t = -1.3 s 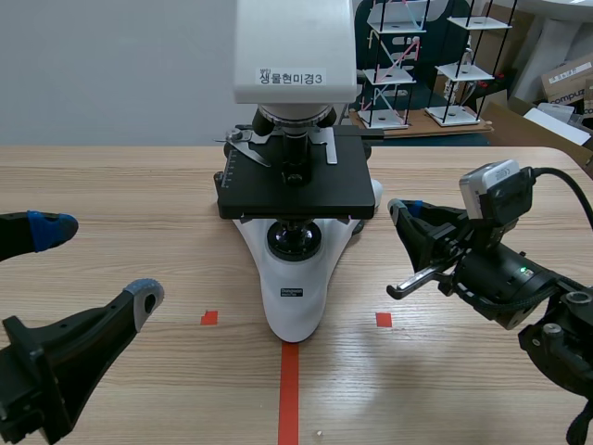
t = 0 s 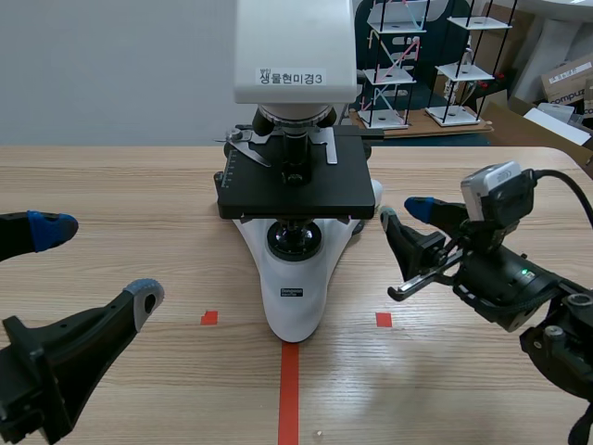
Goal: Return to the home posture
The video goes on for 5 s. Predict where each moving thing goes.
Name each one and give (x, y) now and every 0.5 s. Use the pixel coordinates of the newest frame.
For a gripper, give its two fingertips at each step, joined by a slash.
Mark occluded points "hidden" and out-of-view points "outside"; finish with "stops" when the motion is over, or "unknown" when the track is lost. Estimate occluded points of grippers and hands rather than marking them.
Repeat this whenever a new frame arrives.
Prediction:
robot's right gripper: (394, 216)/(418, 205) (409, 259)/(483, 224) (425, 296)/(519, 236) (437, 328)/(533, 262) (445, 310)/(548, 248) (458, 295)/(563, 232) (458, 295)/(563, 232) (460, 287)/(566, 223) stops

